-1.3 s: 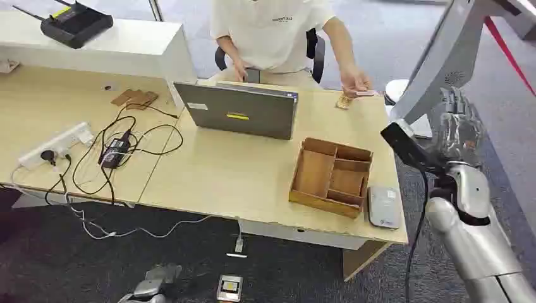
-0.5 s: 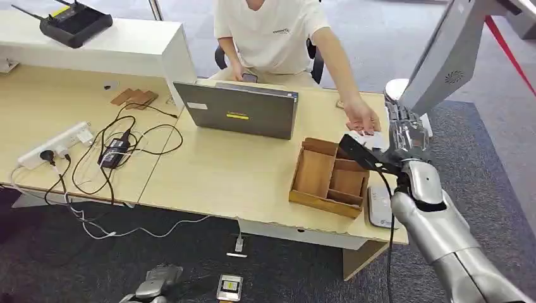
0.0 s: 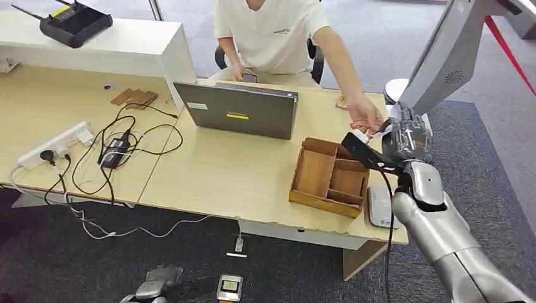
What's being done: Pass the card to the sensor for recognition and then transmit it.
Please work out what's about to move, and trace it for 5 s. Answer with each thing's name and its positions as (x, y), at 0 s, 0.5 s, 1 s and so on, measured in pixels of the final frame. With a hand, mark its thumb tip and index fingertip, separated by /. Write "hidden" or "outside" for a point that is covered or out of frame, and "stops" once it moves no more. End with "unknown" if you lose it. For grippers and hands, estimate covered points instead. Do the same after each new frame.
white printed card: (377, 134) hidden hidden hidden (409, 206) (409, 207) (407, 207) (403, 206) (399, 206) (400, 203) (410, 172)
left robot hand: (182, 270)/(172, 267) (178, 273)/(167, 270) (174, 275)/(162, 273) (170, 278)/(157, 275) (171, 275)/(159, 272) (174, 271)/(163, 267) stops
right robot hand: (377, 136)/(385, 123) (387, 158)/(396, 144) (398, 180)/(407, 165) (409, 202)/(418, 187) (406, 209)/(415, 194) (406, 211)/(414, 196) (403, 211)/(411, 196) (400, 210)/(407, 197) (396, 210)/(403, 198) (396, 208)/(404, 194) (406, 176)/(414, 161)
human hand on the right: (374, 129)/(362, 131) (350, 116)/(342, 120) (325, 103)/(322, 109) (301, 90)/(302, 98) (301, 90)/(302, 98) (301, 90)/(302, 98) (300, 90)/(302, 98) (300, 90)/(302, 98) (300, 90)/(301, 98) (300, 90)/(302, 97) (309, 89)/(312, 96)

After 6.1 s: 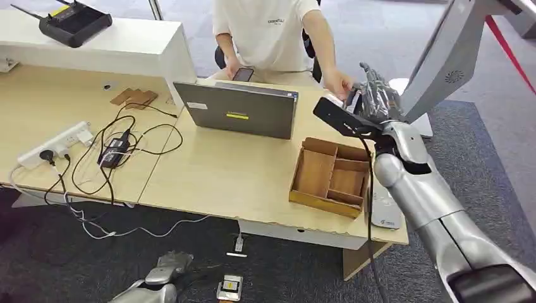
white printed card: (353, 100) (319, 91) (301, 95) (306, 96) (312, 97) stops
left robot hand: (193, 258)/(182, 253) (190, 260)/(179, 255) (185, 265)/(174, 261) (178, 270)/(166, 267) (170, 276)/(158, 272) (165, 278)/(153, 275) (166, 275)/(154, 272) (168, 272)/(156, 269) (171, 271)/(160, 267) (174, 269)/(163, 265) (176, 268)/(165, 264)
right robot hand: (348, 105)/(356, 86) (342, 107)/(343, 85) (353, 109)/(358, 78) (372, 137)/(381, 105) (391, 165)/(404, 132) (395, 188)/(409, 155) (373, 200)/(386, 169) (352, 207)/(362, 175) (346, 208)/(353, 177) (339, 208)/(345, 178) (338, 208)/(344, 178)
human hand on the right: (343, 96)/(350, 95) (317, 90)/(322, 95) (305, 89)/(309, 96) (308, 88)/(314, 94) (311, 88)/(318, 92) (309, 87)/(316, 90) (290, 82)/(295, 86) stops

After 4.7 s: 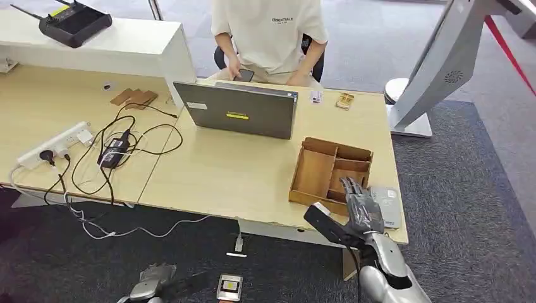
thin brown card: hidden hidden hidden hidden hidden hidden hidden (346, 202) (352, 183) (361, 149) (362, 114)
left robot hand: (175, 268)/(164, 264) (176, 268)/(165, 264) (177, 268)/(166, 264) (177, 267)/(166, 263) (178, 267)/(167, 263) (178, 266)/(167, 263) (179, 266)/(169, 262) (182, 266)/(171, 261) (184, 265)/(173, 261) (185, 265)/(174, 261) (190, 262)/(179, 257)
right robot hand: (337, 208)/(342, 179) (341, 207)/(348, 178) (346, 207)/(354, 178) (347, 208)/(355, 180) (347, 208)/(355, 179) (347, 208)/(355, 178) (347, 208)/(353, 185) (347, 207)/(352, 194) (353, 189)/(358, 175) (365, 154)/(364, 140) (367, 119)/(363, 106)
human hand on the right: (288, 82)/(293, 86) (288, 82)/(293, 86) (288, 82)/(293, 86) (288, 82)/(293, 86) (288, 82)/(293, 86) (288, 82)/(293, 86) (288, 82)/(293, 86) (288, 82)/(293, 86) (288, 82)/(293, 86) (297, 81)/(302, 86) (318, 80)/(324, 84)

